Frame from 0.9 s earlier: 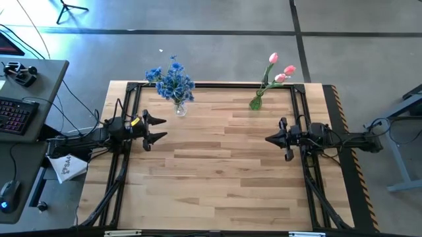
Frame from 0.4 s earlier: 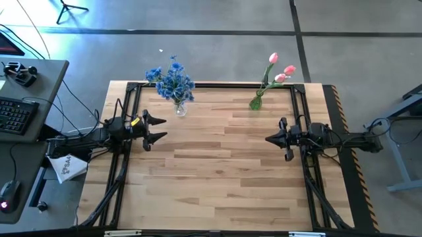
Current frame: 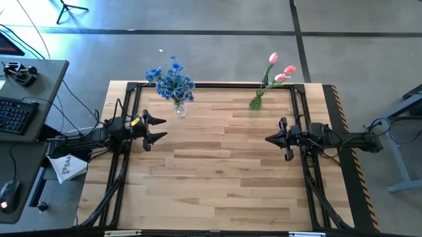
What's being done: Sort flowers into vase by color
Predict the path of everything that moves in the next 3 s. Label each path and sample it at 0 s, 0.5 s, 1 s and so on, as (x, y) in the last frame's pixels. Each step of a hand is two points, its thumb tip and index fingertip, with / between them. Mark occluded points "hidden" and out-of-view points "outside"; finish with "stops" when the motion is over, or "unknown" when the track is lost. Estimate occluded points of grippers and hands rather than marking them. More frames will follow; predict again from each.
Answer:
human hand: outside outside outside outside (1, 187)/(13, 175) (0, 192)/(11, 183) (0, 197)/(5, 186)

